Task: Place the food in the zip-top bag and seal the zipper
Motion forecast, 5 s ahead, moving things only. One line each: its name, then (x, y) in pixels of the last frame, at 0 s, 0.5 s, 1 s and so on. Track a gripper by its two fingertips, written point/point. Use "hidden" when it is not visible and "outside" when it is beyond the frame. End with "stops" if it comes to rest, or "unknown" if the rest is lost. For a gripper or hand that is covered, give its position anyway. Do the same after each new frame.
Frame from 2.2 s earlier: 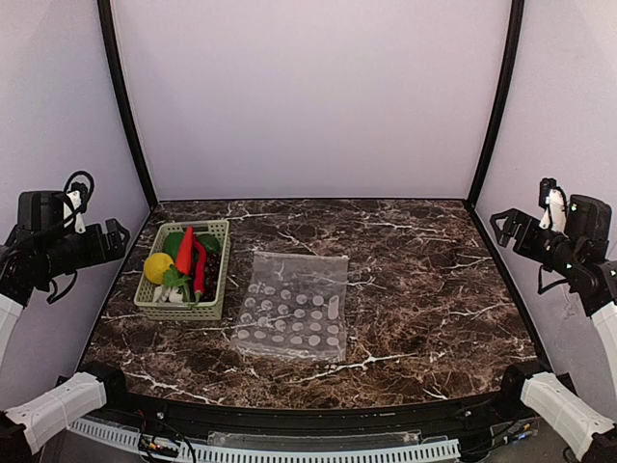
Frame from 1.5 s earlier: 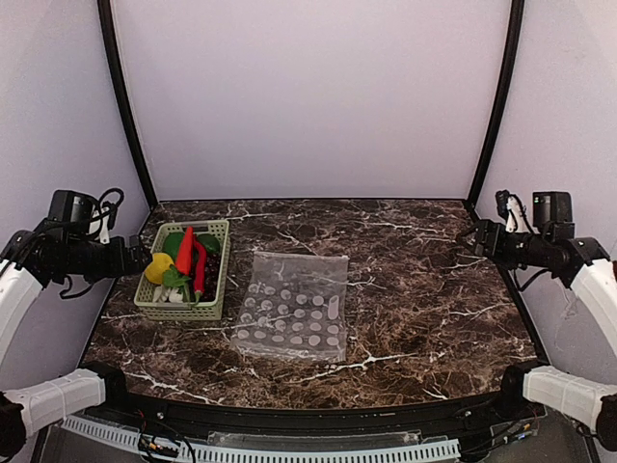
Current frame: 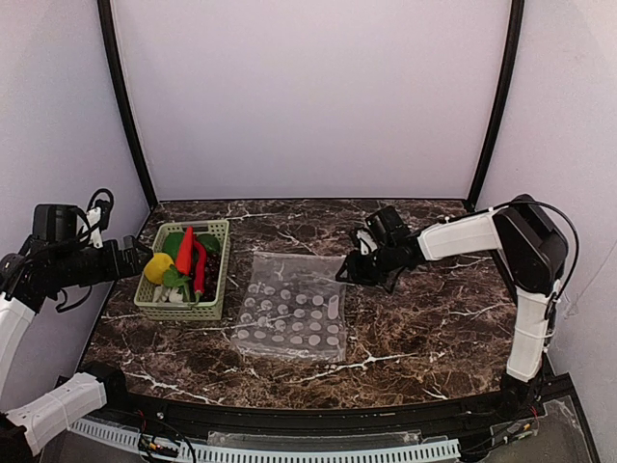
clear dotted zip-top bag: (293, 305) (293, 305) (293, 305) (293, 303) (298, 293) (316, 275) (330, 270) (306, 320) (299, 333) (292, 335) (279, 337)
left gripper: (154, 251)/(150, 257) (156, 249)/(152, 255) (156, 247)/(152, 253) (163, 243)/(160, 249) (171, 239)/(168, 244) (179, 232)/(176, 236) (188, 223)/(185, 228) (210, 232)/(209, 237) (230, 242)/(226, 254) (243, 252)/(238, 264) (252, 261)/(249, 269)
right gripper: (336, 277)/(343, 283) (339, 274)/(346, 280) (338, 275)/(345, 280) (335, 269)/(340, 274) (334, 248)/(336, 252) (334, 216)/(336, 220) (334, 210)/(335, 215) (300, 265)/(303, 271) (291, 280)/(294, 286) (290, 283)/(293, 289) (287, 286)/(291, 293)

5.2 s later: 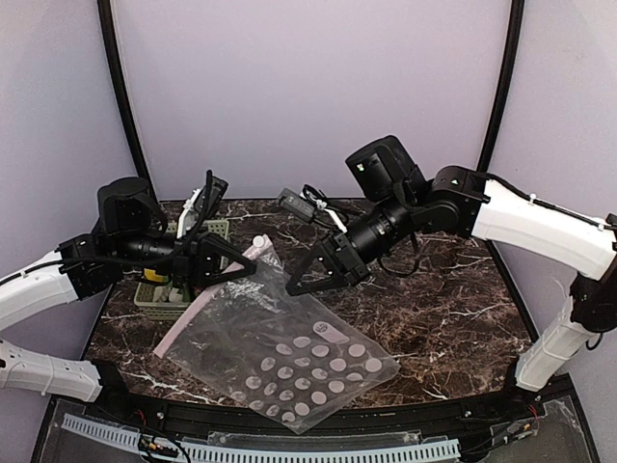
clear dotted zip-top bag: (273, 339) (268, 340) (262, 341) (256, 343) (251, 344) (245, 346) (242, 347) (249, 347) (250, 347) (249, 347) (243, 347)
left gripper: (256, 265)/(255, 271) (253, 267)/(251, 272) (249, 269)/(247, 274) (245, 270)/(243, 276) (238, 272)/(236, 278) (232, 274)/(230, 280) (233, 277)/(231, 284) (234, 279)/(234, 288) (237, 261)/(237, 270) (240, 258)/(239, 265) (240, 256)/(239, 262)
right gripper: (286, 287)/(290, 294) (294, 271)/(297, 277) (307, 251)/(309, 257) (313, 239)/(314, 245) (291, 255)/(293, 262) (269, 271)/(271, 278) (245, 269)/(247, 275) (238, 270)/(240, 276) stops

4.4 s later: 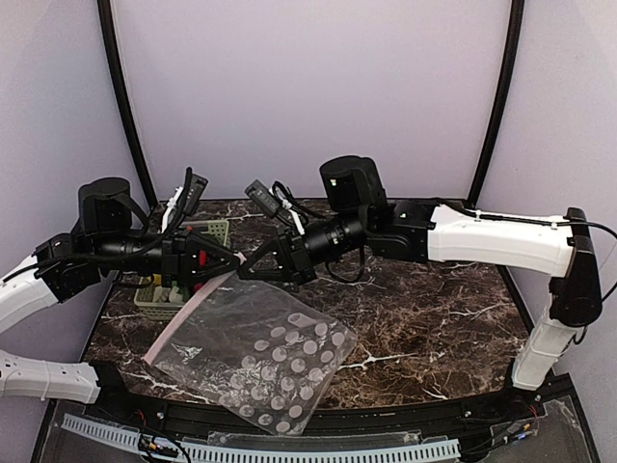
clear dotted zip-top bag: (250, 347) (243, 347) (245, 346) (248, 346) (256, 345) (265, 342) (270, 340) (266, 335) (259, 330) (260, 327) (265, 320)
left gripper: (240, 258)/(239, 265) (240, 257)/(239, 263) (240, 255)/(239, 261) (242, 256)/(241, 261) (246, 254)/(245, 260) (249, 252)/(248, 258) (249, 253)/(248, 258) (241, 260)/(240, 265) (228, 273)/(227, 279) (223, 276)/(223, 281) (229, 270)/(228, 275)
right gripper: (238, 272)/(240, 278) (238, 270)/(240, 276) (238, 267)/(240, 272) (240, 267)/(242, 273) (244, 264)/(246, 270) (249, 259)/(251, 265) (252, 255)/(254, 261) (260, 246)/(262, 252) (282, 217)/(283, 223) (284, 205)/(285, 211) (262, 219)/(266, 226)

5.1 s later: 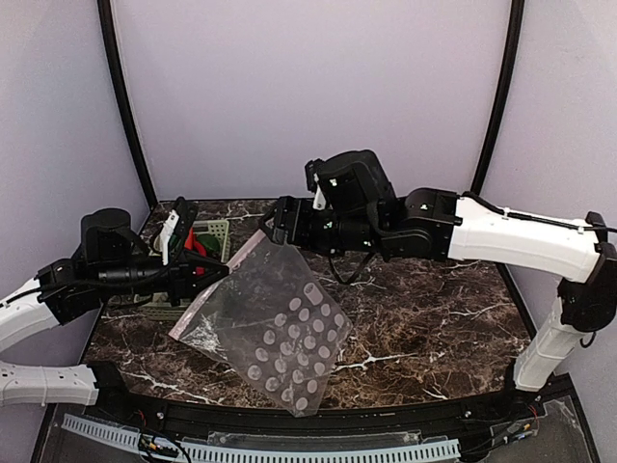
clear dotted zip-top bag: (266, 319) (270, 319) (271, 321) (272, 323) (273, 324) (277, 316) (283, 304) (289, 292) (293, 277) (296, 267) (295, 267)
left gripper: (229, 269)/(228, 274) (233, 270)/(232, 275) (233, 270)/(232, 275) (234, 272)/(233, 277) (236, 275)/(235, 280) (239, 276)/(238, 281) (246, 269)/(245, 274) (252, 262)/(251, 267) (255, 253)/(254, 258) (259, 246)/(258, 250) (264, 242)/(262, 247)
right gripper: (259, 221)/(263, 229) (256, 236)/(261, 244) (251, 239)/(255, 249) (248, 248)/(253, 257) (244, 255)/(249, 262) (242, 257)/(247, 264) (244, 251)/(249, 258) (247, 244)/(252, 251) (253, 234)/(258, 240) (257, 226)/(262, 233) (259, 225)/(264, 232)

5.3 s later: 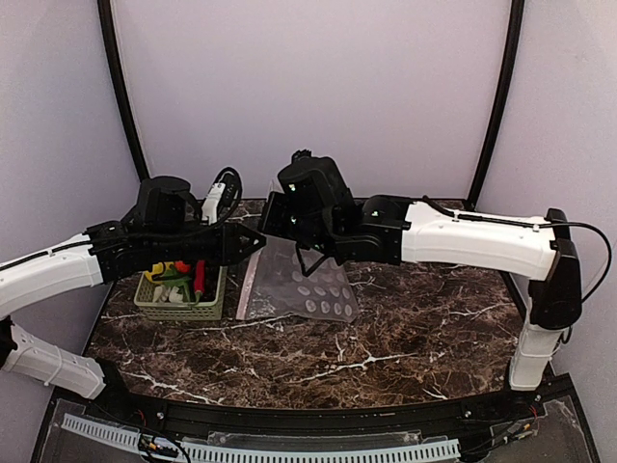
clear dotted zip-top bag: (295, 266) (297, 269) (296, 272) (297, 280) (299, 287) (301, 289) (302, 292) (301, 292) (302, 291) (305, 292) (310, 288)
left gripper: (267, 239)/(265, 244) (264, 242)/(263, 247) (260, 248)/(259, 253) (260, 256)/(259, 261) (262, 261)/(261, 266) (263, 263)/(262, 268) (264, 265)/(263, 270) (265, 268)/(264, 272) (266, 272)/(265, 277) (266, 278)/(264, 283) (261, 290)/(259, 295)
right gripper: (260, 225)/(265, 231) (258, 229)/(263, 235) (254, 234)/(259, 240) (262, 211)/(266, 220) (265, 226)/(269, 237) (258, 245)/(264, 257) (255, 249)/(263, 260) (259, 251)/(265, 260) (262, 255)/(266, 262) (261, 259)/(265, 266) (264, 252)/(267, 259)

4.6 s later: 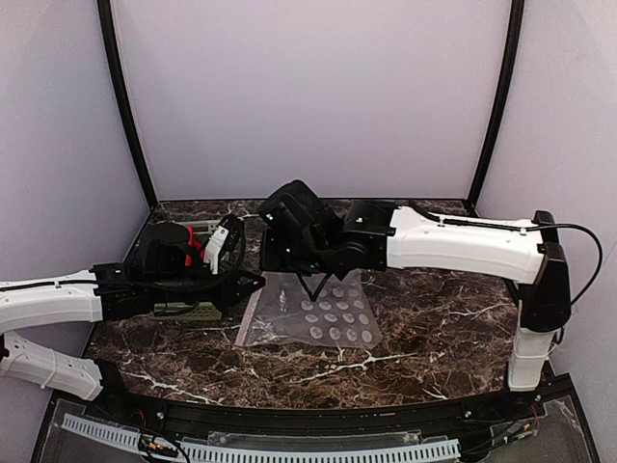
clear dotted zip-top bag: (307, 292) (311, 287) (311, 275) (309, 265) (311, 264) (304, 281) (290, 299) (291, 303) (291, 298) (291, 292) (285, 289)
left gripper: (266, 280)/(264, 285) (261, 291)/(259, 296) (256, 299)/(254, 304) (253, 308)/(252, 314) (255, 287)/(254, 292) (258, 258)/(257, 264) (251, 235)/(251, 242) (259, 234)/(259, 241) (256, 240)/(256, 246) (254, 240)/(254, 245) (251, 236)/(251, 241)
right gripper: (261, 259)/(265, 266) (264, 251)/(268, 258) (267, 237)/(271, 243) (267, 230)/(271, 237) (283, 220)/(285, 225) (279, 238)/(281, 242) (260, 262)/(262, 267) (254, 271)/(256, 276) (248, 272)/(250, 277) (244, 271)/(246, 277) (262, 268)/(264, 274)

